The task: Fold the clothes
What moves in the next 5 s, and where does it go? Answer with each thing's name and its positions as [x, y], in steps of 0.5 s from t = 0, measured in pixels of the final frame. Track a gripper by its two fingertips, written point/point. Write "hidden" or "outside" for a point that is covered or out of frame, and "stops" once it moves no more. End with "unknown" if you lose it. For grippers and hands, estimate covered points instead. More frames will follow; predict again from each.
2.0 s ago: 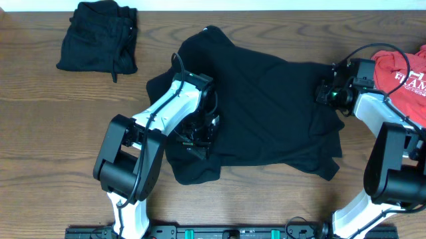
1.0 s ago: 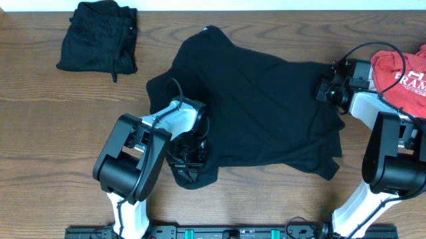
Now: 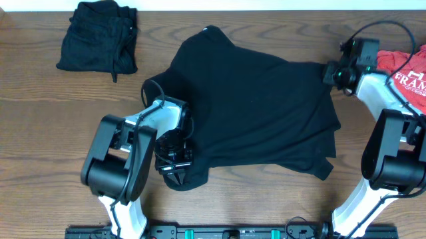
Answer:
black t-shirt: [241, 110] [240, 110] [240, 110] [240, 110] [240, 110] [240, 110] [240, 110] [240, 110] [246, 116] [250, 121] [250, 121]
robot's left gripper: [178, 184]/[180, 184] [186, 157]/[197, 157] [250, 144]/[265, 153] [241, 110]/[262, 119] [186, 88]/[214, 89] [182, 95]/[211, 97] [182, 97]/[211, 99] [181, 99]/[210, 101] [181, 99]/[210, 101] [181, 98]/[210, 102] [189, 82]/[218, 87]
robot's right gripper: [330, 71]/[332, 72] [340, 69]/[346, 71] [337, 71]/[348, 73] [322, 101]/[337, 105] [305, 123]/[331, 126] [305, 133]/[312, 134] [308, 149]/[308, 149] [312, 154]/[312, 154] [321, 178]/[321, 178] [327, 166]/[334, 170] [312, 102]/[333, 110]

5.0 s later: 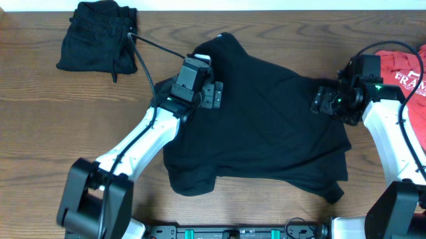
black t-shirt: [250, 121] [250, 121] [245, 121] [239, 121] [233, 121] [233, 121] [233, 121] [232, 121] [230, 120] [221, 117] [214, 116]
robot's left gripper: [189, 82]/[218, 87] [192, 100]/[209, 103] [180, 110]/[189, 110] [167, 115]/[176, 115] [155, 106]/[170, 105] [182, 82]/[192, 83] [185, 81]/[191, 82] [169, 81]/[170, 81] [163, 82]/[164, 82] [144, 83]/[150, 81] [131, 84]/[149, 80]
robot's right gripper: [312, 102]/[333, 110] [304, 99]/[305, 100] [301, 107]/[301, 107] [306, 98]/[307, 98] [310, 84]/[311, 85] [307, 90]/[307, 90] [306, 93]/[306, 93] [307, 94]/[307, 94] [315, 85]/[315, 85] [317, 76]/[317, 76] [324, 68]/[324, 68]

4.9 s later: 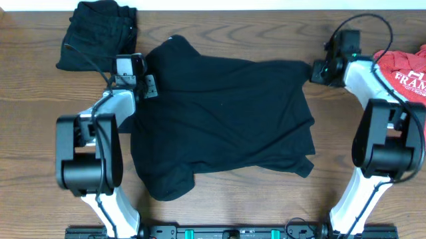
robot's left gripper: [135, 86]/[151, 83] [132, 81]/[163, 76] [137, 92]/[168, 86] stops
robot's right gripper: [320, 74]/[320, 74] [307, 89]/[327, 92] [307, 129]/[333, 136] [299, 128]/[317, 131] [300, 125]/[314, 127] [301, 117]/[317, 119] [298, 120]/[313, 121] [300, 125]/[316, 127] [298, 134]/[314, 136] [302, 143]/[319, 147] [309, 149]/[326, 153]

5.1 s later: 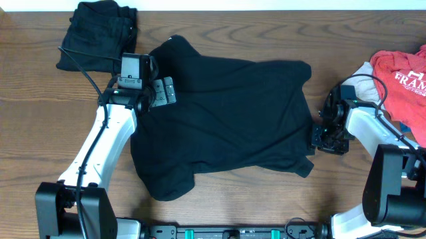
robot's left gripper: [137, 95]/[168, 89] [137, 95]/[168, 89] [137, 95]/[168, 89] [137, 95]/[168, 89] [137, 95]/[168, 89] [137, 95]/[168, 89] [137, 95]/[168, 89] [137, 95]/[168, 89] [139, 95]/[171, 89] [144, 98]/[174, 93] [146, 110]/[175, 105]
robot's right gripper: [311, 147]/[325, 150] [312, 144]/[324, 147] [311, 141]/[319, 143] [301, 147]/[307, 148] [306, 148]/[307, 148] [307, 167]/[307, 167] [324, 168]/[324, 168] [323, 169]/[340, 174] [318, 126]/[347, 135] [290, 92]/[315, 100] [289, 104]/[316, 112]

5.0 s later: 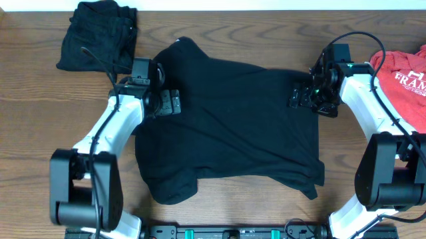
robot's left gripper: [146, 110]/[176, 105] [130, 132]/[164, 125] [133, 186]/[164, 169] [147, 198]/[174, 181] [153, 203]/[179, 185] [157, 199]/[182, 181] [165, 195]/[176, 186] stops
robot's right gripper: [289, 104]/[316, 111] [297, 115]/[328, 123] [291, 119]/[324, 127] [290, 121]/[324, 130] [281, 134]/[315, 141] [278, 134]/[311, 142] [278, 152]/[312, 162] [284, 179]/[317, 195] [289, 187]/[318, 206] [287, 178]/[314, 198] [289, 171]/[312, 194]

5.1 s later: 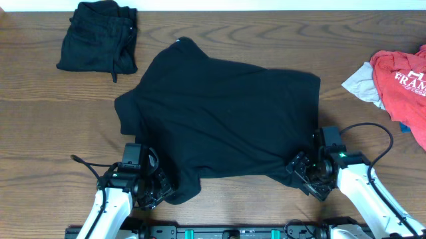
black t-shirt: [220, 121] [220, 121] [220, 120] [219, 118] [218, 114] [218, 108] [219, 105] [220, 104] stops
robot's left gripper: [166, 196]/[176, 188] [172, 192]/[173, 192] [172, 192]/[173, 192] [172, 178]/[172, 178] [169, 164]/[170, 164] [157, 150]/[158, 150] [155, 134]/[156, 134] [154, 125]/[155, 125] [150, 117]/[151, 116] [142, 115]/[150, 111] [133, 118]/[155, 109]
robot's right gripper: [289, 170]/[310, 190] [293, 174]/[306, 187] [301, 181]/[301, 181] [303, 165]/[303, 165] [309, 160]/[309, 160] [312, 147]/[312, 147] [311, 139]/[312, 140] [311, 136]/[311, 136] [308, 130]/[309, 131] [305, 131]/[307, 132] [301, 122]/[330, 136]

